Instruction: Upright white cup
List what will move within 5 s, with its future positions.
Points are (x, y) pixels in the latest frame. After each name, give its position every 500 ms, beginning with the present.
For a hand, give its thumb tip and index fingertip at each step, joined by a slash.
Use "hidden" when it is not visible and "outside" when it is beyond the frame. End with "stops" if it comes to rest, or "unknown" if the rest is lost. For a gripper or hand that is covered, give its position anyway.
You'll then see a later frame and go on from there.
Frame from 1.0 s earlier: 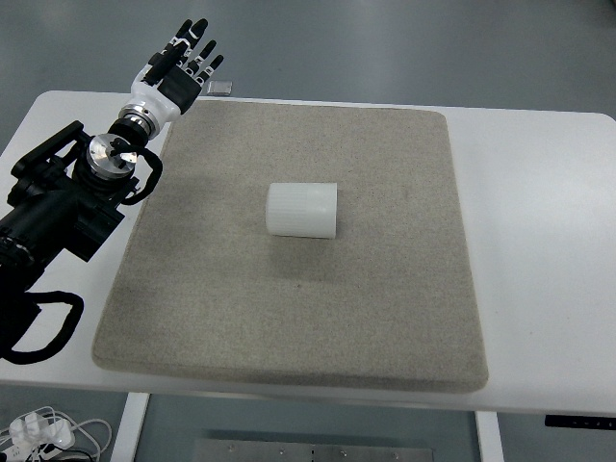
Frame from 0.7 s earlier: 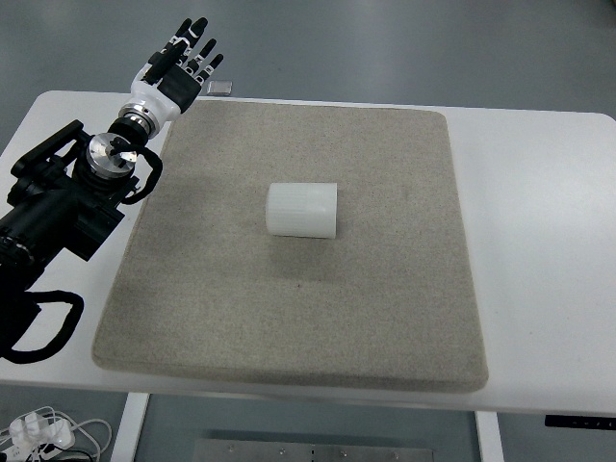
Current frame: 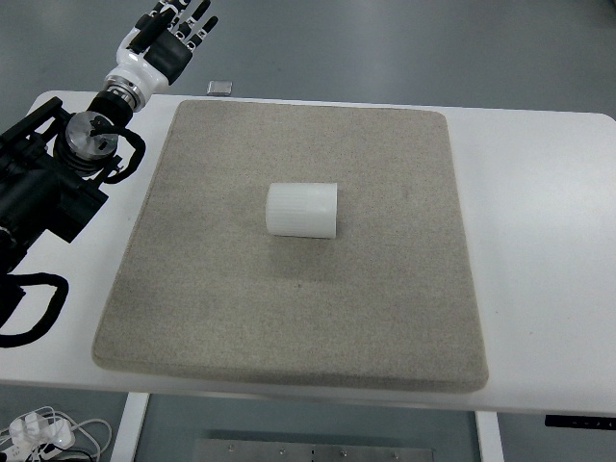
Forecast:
white cup: (301, 210) (301, 210) (301, 210) (301, 210) (301, 210) (301, 209) (301, 206) (309, 176) (309, 127) (290, 92) (272, 75)
black and white robot hand: (188, 0)/(168, 0) (286, 23)/(272, 0) (303, 160)/(337, 85) (284, 212)/(333, 148) (295, 228)/(343, 172) (303, 235)/(348, 183) (303, 234)/(348, 186) (314, 203)/(351, 152) (319, 147)/(340, 89) (298, 106)/(304, 41) (282, 89)/(274, 16)

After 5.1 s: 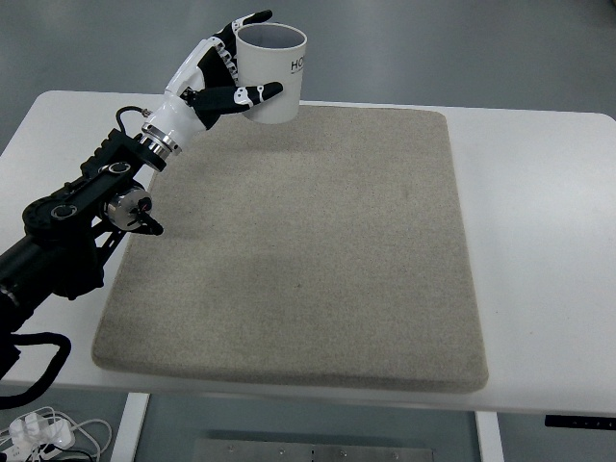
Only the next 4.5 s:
white cup: (270, 73) (291, 122) (291, 157) (289, 168) (276, 167) (268, 171) stops
black and white robot hand: (281, 88)/(270, 13) (304, 138)/(293, 72) (304, 173)/(294, 110) (302, 184)/(292, 123) (304, 172)/(285, 102) (301, 125)/(279, 48) outside (208, 10)/(176, 0) (194, 20)/(173, 21) (178, 23)/(166, 32)

